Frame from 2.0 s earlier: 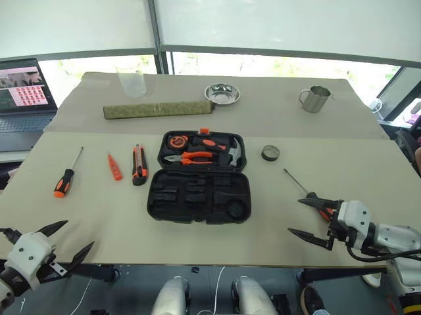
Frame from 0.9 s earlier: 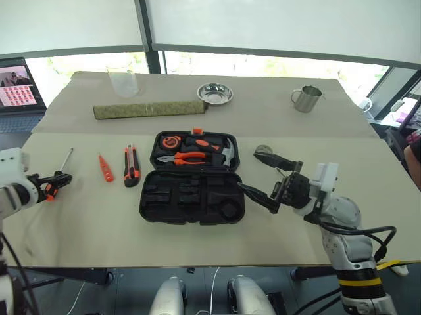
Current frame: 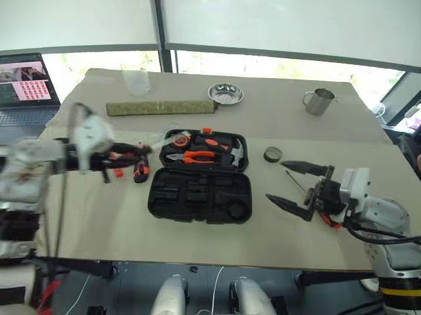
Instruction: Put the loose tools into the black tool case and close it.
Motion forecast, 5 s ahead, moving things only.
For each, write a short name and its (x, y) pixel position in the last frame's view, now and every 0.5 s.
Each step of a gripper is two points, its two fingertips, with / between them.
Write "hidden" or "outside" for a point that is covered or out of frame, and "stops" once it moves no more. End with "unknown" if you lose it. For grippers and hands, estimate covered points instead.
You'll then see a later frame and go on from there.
black and orange screwdriver: (141, 150) (182, 177) (192, 174) (190, 174) (191, 176) (189, 177) (187, 177) (186, 177) (183, 178) stops
black and orange screwdriver: (315, 203) (309, 198) (315, 203) (313, 201) (314, 202) (312, 201) (310, 199) (309, 188) (212, 180) (209, 181) (207, 185)
orange voltage tester pen: (115, 163) (109, 166) hidden (115, 162) (117, 163) (115, 166) (113, 167) (112, 167) (107, 167) stops
orange and black utility knife: (141, 162) (134, 164) (142, 161) (140, 161) (142, 163) (139, 165) (137, 165) (137, 165) (133, 165) stops
black tape roll: (273, 155) (266, 152) (274, 154) (272, 154) (272, 155) (269, 155) (266, 154) (266, 154) hidden (265, 152) (264, 152)
left gripper: (146, 149)/(145, 155) (179, 175)/(178, 180) (188, 172)/(187, 177) (191, 171)/(191, 175) (190, 173)/(191, 181) (162, 163)/(168, 196) (160, 193)/(164, 229) (157, 191)/(163, 227) (134, 184)/(148, 212) (131, 187)/(147, 212) (129, 187)/(146, 212)
right gripper: (279, 163)/(265, 194) (280, 170)/(267, 201) (278, 169)/(266, 200) (274, 172)/(261, 202) (285, 178)/(270, 205) (337, 209)/(316, 228) (332, 200)/(314, 217) (324, 193)/(314, 201) (229, 175)/(229, 188) (223, 177)/(222, 189) (214, 174)/(213, 185)

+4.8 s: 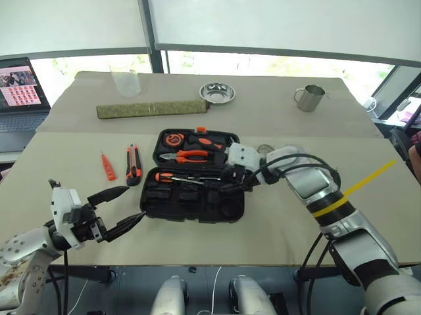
orange voltage tester pen: (108, 167) (105, 168) (102, 169) (102, 170) (104, 169) (106, 165) (109, 158) (124, 146) (147, 166) (170, 185) (174, 189)
left gripper: (130, 188)/(146, 212) (129, 186)/(145, 211) (125, 192)/(143, 216) (69, 222)/(95, 231) (64, 202)/(79, 203) (99, 164)/(103, 167) (105, 159)/(110, 161) (122, 145)/(127, 150) (145, 164)/(146, 170) (167, 183)/(166, 190) (176, 178)/(170, 194)
right gripper: (219, 180)/(218, 190) (207, 165)/(205, 177) (199, 176)/(198, 182) (223, 172)/(218, 187) (252, 156)/(243, 183) (255, 146)/(245, 178) (256, 146)/(247, 180) (261, 152)/(253, 187) (257, 163)/(251, 198) (253, 175)/(248, 208) (251, 179)/(248, 212)

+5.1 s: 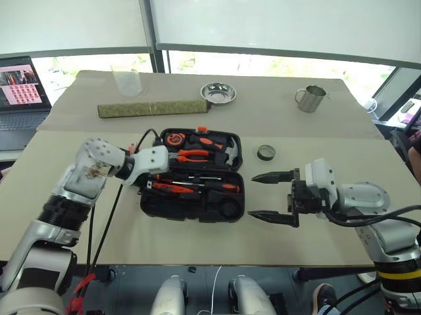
orange and black utility knife: (134, 164) (134, 164) (134, 165) (131, 167) (138, 165) (135, 165) (138, 165) (127, 148) (168, 191) (185, 203) (185, 204)
left gripper: (178, 175)/(170, 194) (176, 182)/(176, 185) (180, 186)/(178, 190) (168, 184)/(167, 187) (51, 227)/(84, 234) (125, 165)/(131, 169) (132, 168)/(146, 166) (120, 153)/(134, 156) (156, 192)/(160, 202) (173, 203)/(175, 213) (173, 203)/(174, 212)
right gripper: (251, 179)/(247, 213) (249, 182)/(246, 215) (251, 181)/(247, 213) (249, 175)/(245, 209) (271, 164)/(260, 194) (260, 157)/(250, 189) (251, 153)/(243, 188) (253, 149)/(245, 186) (260, 178)/(255, 212) (261, 188)/(257, 222) (261, 185)/(256, 218)

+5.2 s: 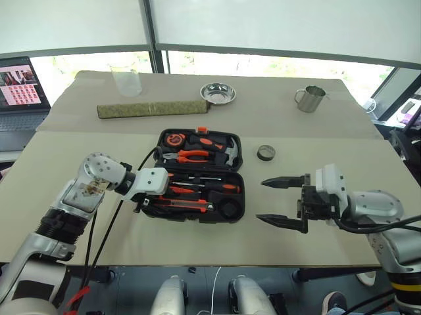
black tape roll: (266, 152) (266, 152) (268, 153) (270, 156) (267, 155) (264, 154) (264, 153) (261, 153) (235, 180) (225, 204) (229, 209)
left gripper: (170, 203)/(172, 213) (190, 178)/(185, 207) (185, 201)/(184, 204) (189, 199)/(189, 203) (169, 188)/(174, 199) (144, 174)/(154, 194) (150, 163)/(162, 186) (157, 162)/(171, 183) (155, 179)/(167, 205) (156, 187)/(165, 217) (148, 181)/(160, 207)
right gripper: (261, 183)/(255, 215) (258, 180)/(253, 213) (257, 180)/(251, 211) (257, 181)/(251, 212) (276, 173)/(264, 199) (299, 163)/(281, 183) (276, 150)/(266, 167) (260, 152)/(256, 161) (237, 178)/(233, 187) (229, 203)/(225, 213) (232, 200)/(233, 212)

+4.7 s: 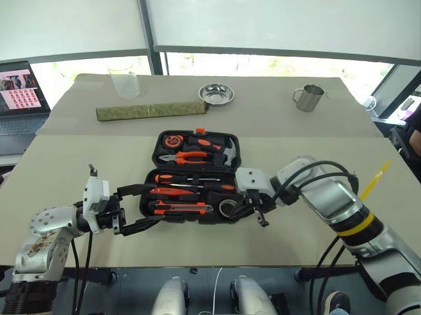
black and orange screwdriver: (182, 179) (184, 178) (183, 178) (183, 180) (185, 187) (186, 193) (187, 196) (188, 194) (183, 190) hidden hidden
black and orange screwdriver: (207, 187) (208, 186) (207, 187) (208, 189) (210, 195) (212, 202) (213, 205) (214, 200) (208, 196) hidden hidden
orange voltage tester pen: (172, 192) (173, 190) (172, 191) (173, 193) (174, 200) (175, 208) (177, 211) (178, 207) (173, 204) hidden hidden
orange and black utility knife: (183, 208) (185, 207) (184, 207) (185, 210) (186, 218) (188, 226) (190, 230) (191, 225) (186, 221) hidden hidden
black tape roll: (228, 209) (229, 209) (229, 209) (230, 211) (234, 219) (237, 226) (239, 229) (240, 222) (234, 218) hidden hidden
black tool case: (193, 178) (195, 177) (194, 177) (195, 179) (197, 185) (198, 192) (199, 194) (200, 189) (194, 182) (192, 197) (192, 210)
left gripper: (157, 186)/(165, 217) (142, 177)/(157, 201) (149, 169)/(155, 179) (154, 166)/(156, 169) (157, 168)/(158, 171) (160, 169)/(160, 173) (163, 169)/(163, 173) (162, 166)/(162, 170) (150, 160)/(151, 165) (130, 180)/(138, 190) (133, 180)/(138, 187)
right gripper: (232, 207)/(229, 218) (232, 196)/(236, 208) (236, 180)/(237, 186) (236, 171)/(236, 173) (238, 170)/(238, 174) (240, 170)/(240, 174) (238, 170)/(238, 174) (239, 165)/(239, 170) (241, 161)/(241, 165) (252, 174)/(250, 186) (261, 212)/(259, 220)

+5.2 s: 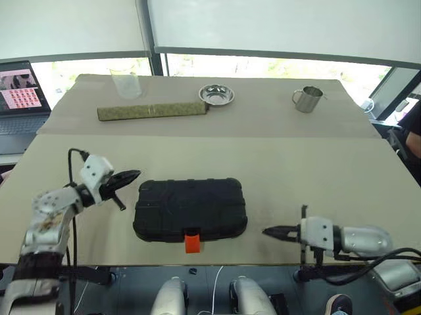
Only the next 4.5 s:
black tool case: (191, 210) (187, 207) (184, 191) (182, 191) stops
left gripper: (140, 171)/(141, 173) (144, 183)/(144, 186) (136, 191)/(136, 194) (173, 173)/(174, 176) (182, 172)/(182, 175) (180, 172)/(181, 175) (181, 173)/(181, 175) (180, 174)/(180, 177) stops
right gripper: (262, 230)/(262, 232) (227, 229)/(226, 232) (222, 190)/(222, 192) (227, 217)/(226, 220) (218, 207)/(218, 209) (214, 200)/(214, 203) (214, 199)/(214, 201) (214, 213)/(214, 216) (210, 211)/(210, 213) (212, 207)/(211, 210)

